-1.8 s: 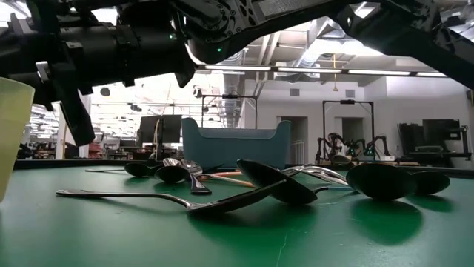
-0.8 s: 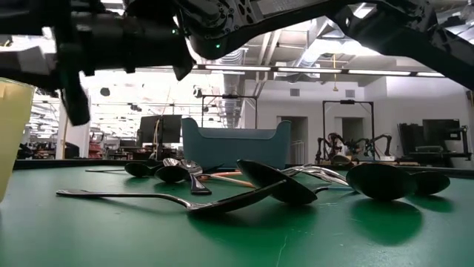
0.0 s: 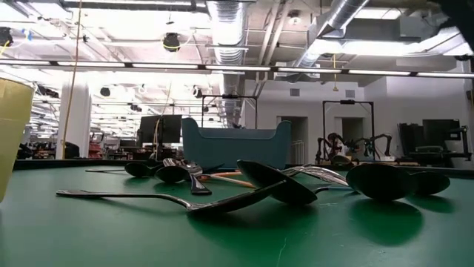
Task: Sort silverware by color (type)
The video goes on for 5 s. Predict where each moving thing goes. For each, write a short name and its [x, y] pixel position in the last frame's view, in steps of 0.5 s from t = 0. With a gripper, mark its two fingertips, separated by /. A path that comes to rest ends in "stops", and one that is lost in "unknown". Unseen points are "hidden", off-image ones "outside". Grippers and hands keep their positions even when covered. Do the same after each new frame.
robot's left gripper: outside outside outside outside outside [189, 14]/[193, 5] [187, 56]/[190, 50] [164, 78]/[164, 74] [145, 131]/[144, 129] [132, 159]/[130, 161] [138, 165]/[135, 166]
robot's right gripper: outside outside outside outside outside outside/[346, 5] [341, 1]/[336, 13] [326, 18]/[323, 28] [315, 25]/[313, 36] stops

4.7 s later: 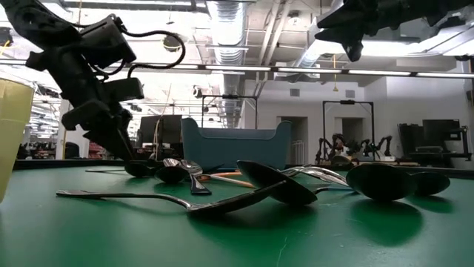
dark-handled metal spoon: [124, 170] [121, 170] [117, 170] [128, 151] [161, 102] [194, 54] [214, 21] [215, 13] stops
robot's left gripper: [136, 158]/[133, 160] [137, 176]/[132, 178] [133, 183]/[132, 183] [137, 169]/[137, 169] [189, 106]/[189, 106] [228, 39]/[228, 39] outside outside outside stops
robot's right gripper: [315, 25]/[313, 36] [315, 25]/[313, 36] [315, 25]/[313, 36] [315, 25]/[313, 36] [314, 25]/[313, 36] [310, 8]/[308, 20] [274, 0]/[274, 15] outside/[230, 10] outside/[216, 5] outside/[216, 4] outside/[217, 1]

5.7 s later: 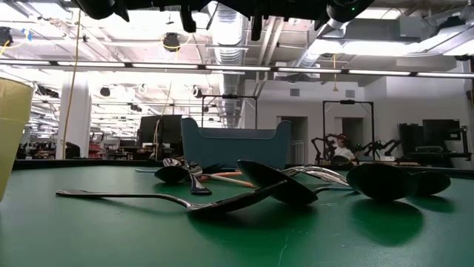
dark-handled metal spoon: [214, 14] [223, 14] [232, 9] [236, 25] [231, 72] [227, 112] [231, 136] [233, 140] hidden hidden hidden
robot's left gripper: outside outside outside outside [204, 7]/outside [203, 14]/[205, 8] [202, 19]/[204, 13] [202, 19]/[204, 13] [201, 23]/[204, 17] stops
robot's right gripper: outside outside [234, 3]/[234, 4] [238, 31]/[238, 31] [230, 83]/[231, 83] [230, 121]/[230, 121] [242, 152]/[242, 152] [243, 153]/[243, 153] [247, 163]/[247, 163] stops

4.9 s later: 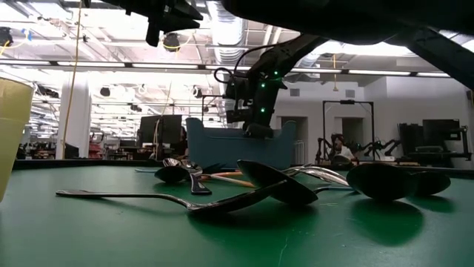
robot's left gripper: [200, 25]/[203, 19] [200, 25]/[203, 19] [200, 26]/[203, 21] [205, 59]/[208, 54] [216, 68]/[219, 63] [217, 66]/[220, 61] [222, 56]/[224, 50] [224, 50]/[226, 43] [224, 48]/[226, 42] [222, 53]/[224, 47] [219, 60]/[221, 54]
robot's right gripper: [246, 164]/[246, 163] [245, 149]/[244, 148] [244, 65]/[244, 66] outside outside outside outside outside outside [367, 12]/[365, 16] [345, 82]/[345, 85]

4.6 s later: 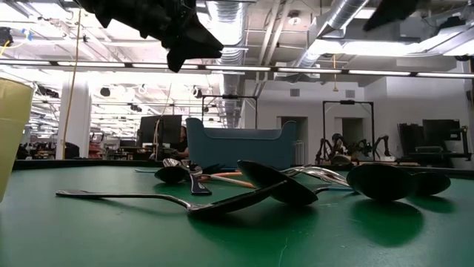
orange-handled spoon: [270, 174] [270, 174] [270, 174] [270, 174] [270, 174] [270, 174] [270, 174] [270, 174] [270, 174] [270, 174] [281, 169]
robot's left gripper: [222, 54]/[224, 48] [217, 62]/[219, 57] [215, 67]/[216, 62] [214, 68]/[215, 62] [213, 71]/[214, 67] [204, 84]/[204, 80] [201, 89]/[202, 86] stops
robot's right gripper: [364, 28]/[362, 31] [333, 87]/[334, 90] [285, 129]/[290, 130] [267, 137]/[273, 138] [270, 132]/[276, 135] [275, 136]/[282, 139] [297, 153]/[300, 153] [275, 147]/[279, 149] [262, 173]/[270, 171] [279, 187]/[284, 187] [279, 176]/[280, 176]

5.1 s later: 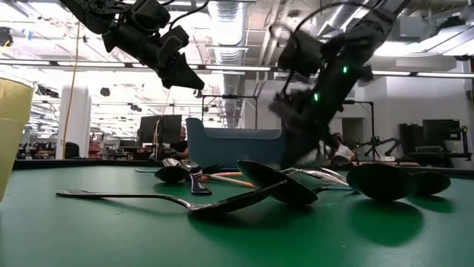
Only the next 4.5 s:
orange-handled spoon: [284, 168] [296, 126] [307, 87] [317, 63] [321, 46] [317, 35] [312, 26] [311, 22] [312, 13] hidden
robot's left gripper: [204, 87]/[204, 85] [205, 86]/[205, 83] [211, 76]/[213, 73] stops
robot's right gripper: [278, 167]/[279, 167] [279, 122]/[279, 123] [291, 86]/[291, 86] [304, 56]/[304, 57] [306, 44]/[306, 44] [296, 27]/[296, 27] [295, 23]/[295, 24] [294, 20]/[294, 20] outside outside

